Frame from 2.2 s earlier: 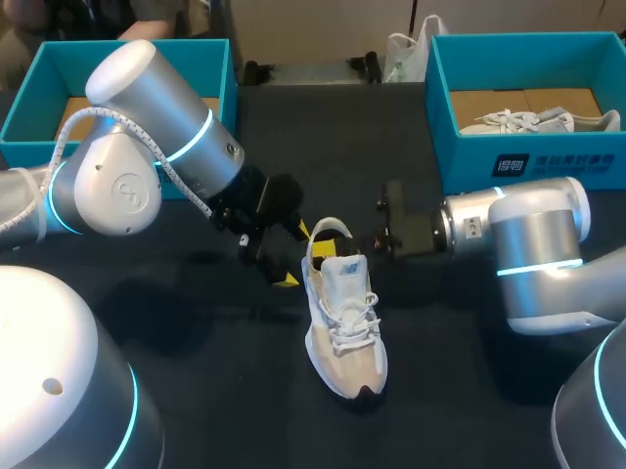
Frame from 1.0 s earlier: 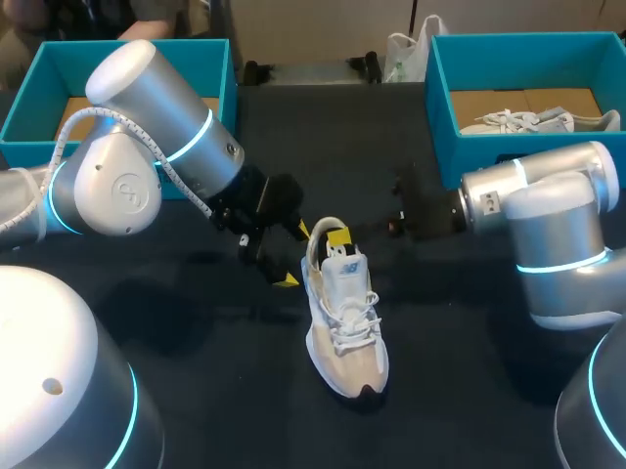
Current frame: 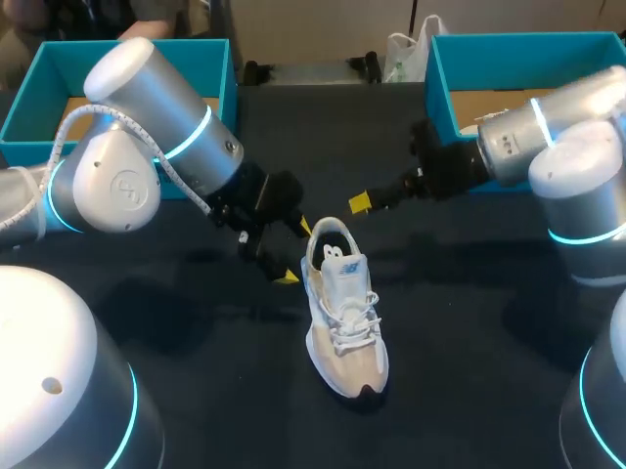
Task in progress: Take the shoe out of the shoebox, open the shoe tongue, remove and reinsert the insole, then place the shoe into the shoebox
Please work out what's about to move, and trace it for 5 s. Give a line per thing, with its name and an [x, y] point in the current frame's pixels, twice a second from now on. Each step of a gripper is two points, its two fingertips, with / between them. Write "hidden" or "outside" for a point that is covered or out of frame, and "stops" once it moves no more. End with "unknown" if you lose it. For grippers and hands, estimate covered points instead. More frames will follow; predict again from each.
robot's left gripper: [304, 240]/[294, 281] [262, 208]/[245, 249] [204, 160]/[181, 199] [179, 130]/[154, 168] stops
robot's right gripper: [352, 210]/[364, 210] [355, 191]/[373, 194] [350, 168]/[374, 171] [316, 160]/[345, 162] [290, 183]/[313, 185] [304, 203]/[304, 203] [312, 206]/[312, 206] [320, 232]/[320, 232] [319, 242]/[319, 242] [339, 250]/[339, 250] [346, 261]/[346, 261]

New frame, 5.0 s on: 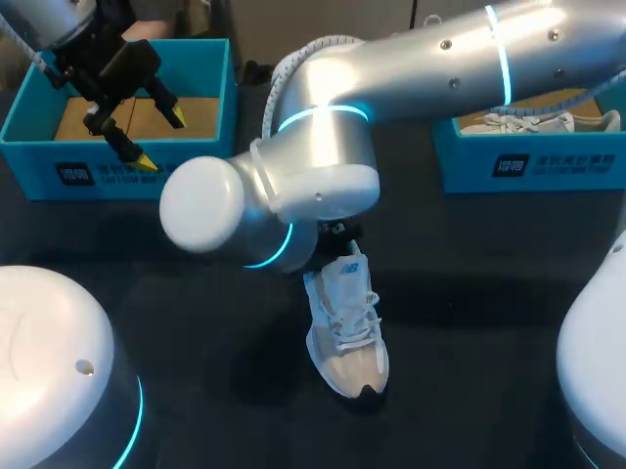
robot's right gripper: [346, 261]/[346, 261] [351, 260]/[351, 260] [346, 270]/[346, 270] [336, 255]/[336, 255] [339, 261]/[339, 261] [333, 262]/[333, 262] [328, 264]/[328, 264] [323, 271]/[338, 268] [311, 277]/[360, 263] [313, 273]/[362, 258] [314, 286]/[366, 271]

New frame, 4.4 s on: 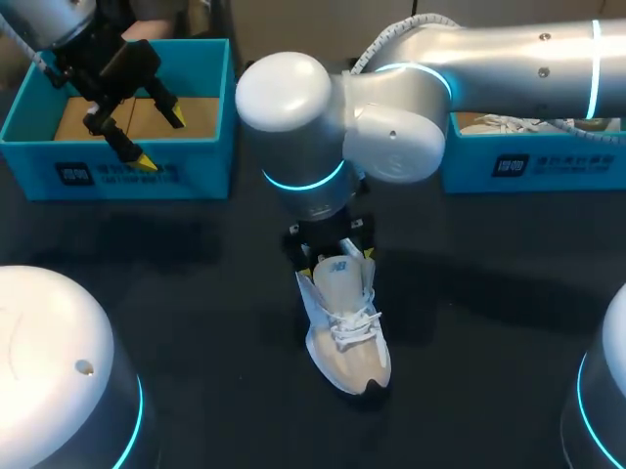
robot's right gripper: [313, 272]/[362, 256] [314, 285]/[365, 271] [314, 286]/[363, 271] [323, 295]/[361, 283] [333, 297]/[355, 287] [331, 284]/[348, 276] [335, 284]/[351, 275] [337, 280]/[352, 269] [327, 265]/[348, 222] [331, 262]/[336, 210] [322, 253]/[309, 204]

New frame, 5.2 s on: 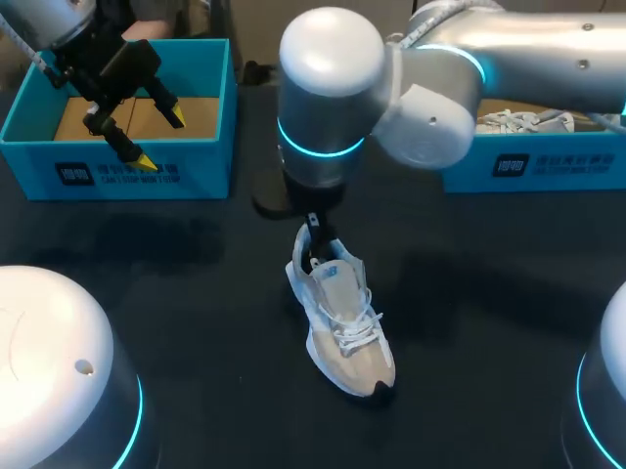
white and beige sneaker: [340, 315] [340, 315] [340, 315] [342, 312] [356, 298] [382, 264] [412, 227] [441, 190] [457, 176] [482, 152] [535, 95]
robot's left gripper: [179, 130]/[154, 169] [179, 130]/[154, 169] [179, 130]/[154, 169] [179, 130]/[154, 169] [179, 130]/[154, 169] [179, 130]/[154, 169] [179, 130]/[154, 169] [179, 130]/[154, 169] [118, 92]/[114, 127] [85, 86]/[107, 113] [26, 90]/[69, 102]
robot's right gripper: [316, 252]/[303, 206] [311, 255]/[296, 213] [319, 259]/[304, 219] [315, 251]/[310, 237] [325, 231]/[323, 225] [350, 198]/[349, 191] [360, 188]/[359, 181] [420, 114]/[418, 107] [448, 93]/[447, 86] [465, 83]/[464, 76] [531, 23]/[530, 16]

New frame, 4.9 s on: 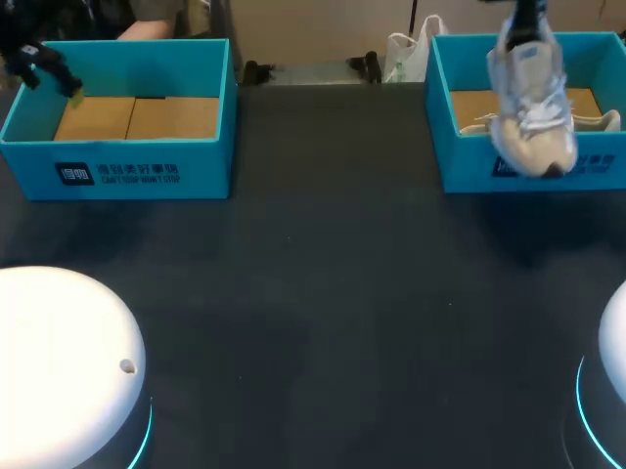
white and beige sneaker: [532, 99] [547, 80] [563, 63] [579, 48] [590, 32] [578, 14] [569, 3] [562, 1] [557, 5] [551, 25] [543, 44]
robot's left gripper: [39, 88]/[79, 104] [13, 99]/[65, 95] [16, 104]/[68, 86] stops
robot's right gripper: [520, 30]/[520, 24] [532, 17]/[531, 11] outside outside outside outside outside outside outside outside [619, 42]/outside

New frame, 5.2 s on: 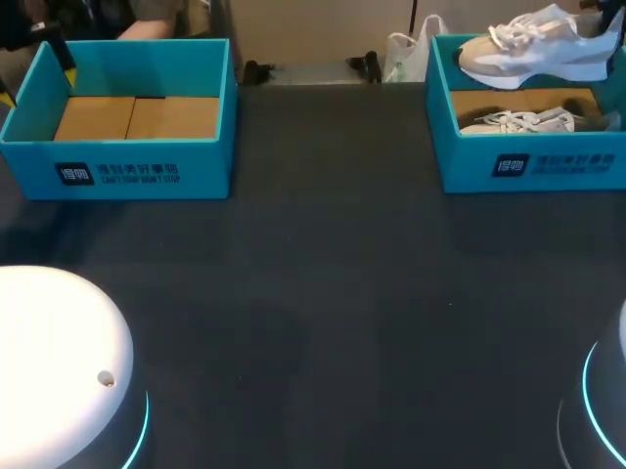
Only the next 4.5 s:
white and beige sneaker: [540, 49] [539, 51] [537, 63] [532, 65] [529, 73] [526, 79] [523, 85] stops
robot's right gripper: [614, 46]/[621, 45] [613, 49]/[620, 48] [610, 61]/[617, 59] [605, 64]/[612, 62] [602, 74]/[609, 72] [595, 78]/[602, 77] [590, 88]/[597, 86] [588, 92]/[595, 91] [579, 87]/[612, 83] [575, 63]/[623, 61]

